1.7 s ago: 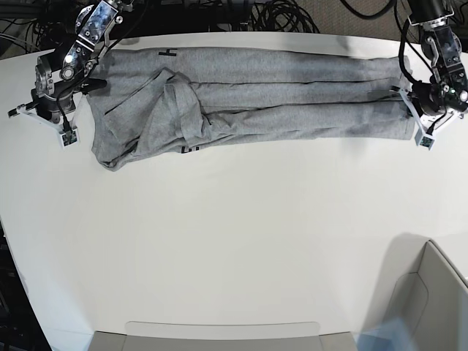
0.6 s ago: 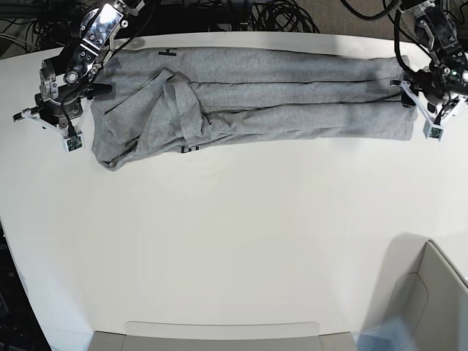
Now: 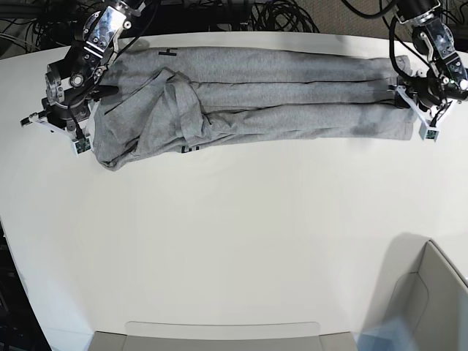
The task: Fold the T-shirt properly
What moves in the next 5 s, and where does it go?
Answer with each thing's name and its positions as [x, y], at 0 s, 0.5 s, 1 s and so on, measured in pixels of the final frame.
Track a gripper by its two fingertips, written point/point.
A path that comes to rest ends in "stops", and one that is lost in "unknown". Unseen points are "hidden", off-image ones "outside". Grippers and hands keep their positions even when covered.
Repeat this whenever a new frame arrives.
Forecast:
grey T-shirt with black lettering: [234, 99] [237, 101] [240, 102] [259, 104] [278, 106] [272, 106] [253, 105] [243, 104] stops
robot's left gripper: [415, 102]/[396, 96] [405, 95]/[386, 91] [389, 91]/[386, 91] [412, 114]/[409, 114] [444, 126]/[441, 126] [403, 123]/[400, 121] [349, 113]/[346, 112] [324, 113]/[321, 111] [300, 110]/[296, 108] [300, 113]/[288, 106] [302, 111]/[298, 109]
robot's right gripper: [64, 122]/[59, 124] [64, 122]/[59, 123] [64, 122]/[59, 123] [62, 128]/[57, 130] [63, 127]/[58, 129] [67, 130]/[63, 131] [67, 130]/[62, 131] [67, 130]/[62, 131] [67, 129]/[63, 131] [71, 127]/[66, 128] [72, 128]/[67, 129]

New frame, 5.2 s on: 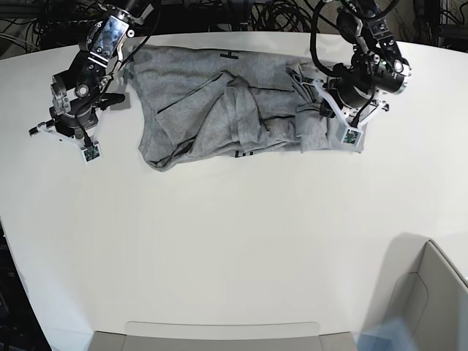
robot's left gripper: [319, 109]/[317, 108] [305, 115]/[299, 112] [304, 133]/[304, 133] [331, 127]/[331, 127] [290, 118]/[290, 118] [240, 126]/[240, 126] [308, 157]/[308, 157] [308, 115]/[308, 115] [294, 111]/[293, 110] [271, 128]/[271, 128] [289, 122]/[289, 122]
robot's right gripper: [72, 130]/[67, 132] [81, 138]/[76, 139] [86, 141]/[81, 143] [81, 140]/[77, 142] [80, 148]/[76, 150] [80, 152]/[75, 154] [79, 151]/[75, 153] [80, 151]/[76, 153] [80, 150]/[75, 152] [80, 150]/[75, 151] [88, 151]/[81, 153]

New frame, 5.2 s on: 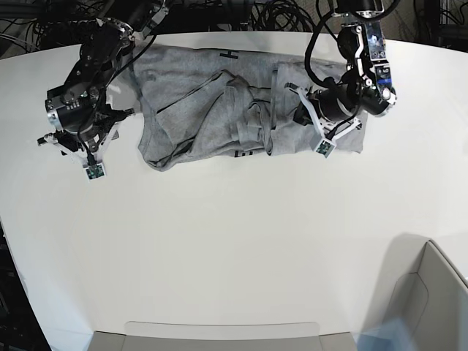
grey T-shirt with black lettering: [241, 104] [241, 104] [241, 104] [241, 103] [241, 103] [244, 104] [229, 114] [211, 139] [232, 132] [245, 127] [244, 128]
robot's left gripper: [292, 115]/[292, 115] [291, 110]/[291, 110] [297, 105]/[297, 105] [298, 102]/[298, 102] [298, 102]/[297, 101] [297, 102]/[297, 102] [314, 115]/[314, 115] [365, 104]/[364, 104] [395, 89]/[395, 89] [394, 89]/[394, 89] [391, 85]/[391, 85]
robot's right gripper: [100, 138]/[83, 142] [148, 132]/[136, 135] [158, 107]/[148, 108] [158, 106]/[147, 107] [151, 113]/[141, 114] [198, 109]/[188, 112] [194, 113]/[192, 114] [151, 182]/[149, 183] [235, 155]/[232, 156] [255, 129]/[247, 131] [290, 116]/[274, 127]

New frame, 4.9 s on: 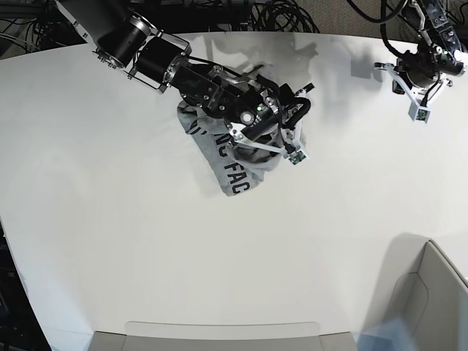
grey T-shirt with black lettering: [243, 128] [247, 128] [252, 123] [253, 123] [253, 123] [253, 123] [254, 122] [254, 122] [260, 132] [264, 150] [267, 173]
robot's left gripper: [392, 84]/[392, 84] [391, 85]/[391, 85] [380, 84]/[380, 84] [363, 110]/[363, 110] [294, 110]/[294, 110] [224, 73]/[224, 73] [292, 78]/[292, 77] [241, 84]/[241, 84] [268, 72]/[268, 72] [300, 113]/[300, 113] [327, 179]/[327, 179]
robot's right gripper: [285, 116]/[269, 126] [313, 129]/[300, 144] [319, 130]/[306, 146] [215, 177]/[215, 178] [115, 181]/[115, 182] [107, 160]/[107, 160] [111, 170]/[111, 170] [125, 176]/[125, 176] [167, 194]/[167, 194] [198, 168]/[198, 169] [211, 137]/[211, 137]

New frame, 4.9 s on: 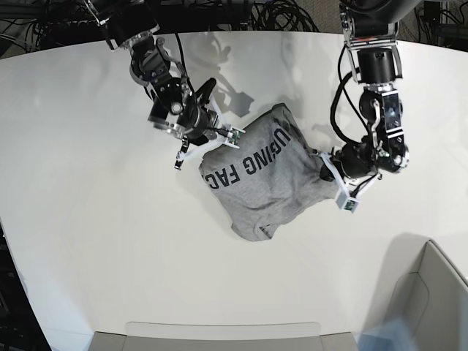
grey T-shirt with black lettering: [267, 173] [266, 174] [269, 176] [294, 191] [299, 188] [301, 186] [309, 192] [351, 199] [361, 194] stops
robot's left gripper: [315, 159]/[314, 159] [295, 195]/[294, 195] [234, 139]/[234, 138] [295, 134]/[295, 134] [344, 169]/[344, 168] [306, 185]/[306, 185] [295, 173]/[295, 173] [355, 176]/[355, 176] [367, 182]/[367, 182] [379, 138]/[378, 138] [402, 72]/[402, 72]
robot's right gripper: [203, 142]/[203, 142] [119, 166]/[119, 166] [63, 151]/[63, 151] [70, 145]/[70, 145] [71, 143]/[70, 143] [72, 134]/[72, 134] [72, 132]/[72, 132] [73, 132]/[73, 132] [96, 143]/[96, 143] [109, 117]/[109, 117] [121, 59]/[121, 59]

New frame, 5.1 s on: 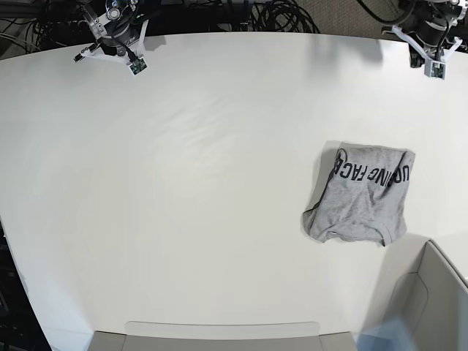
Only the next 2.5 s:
robot's left gripper: [407, 61]/[407, 60] [400, 17]/[399, 17] outside outside outside outside
robot's right gripper: [117, 50]/[117, 50] [115, 11]/[115, 11] outside outside outside outside

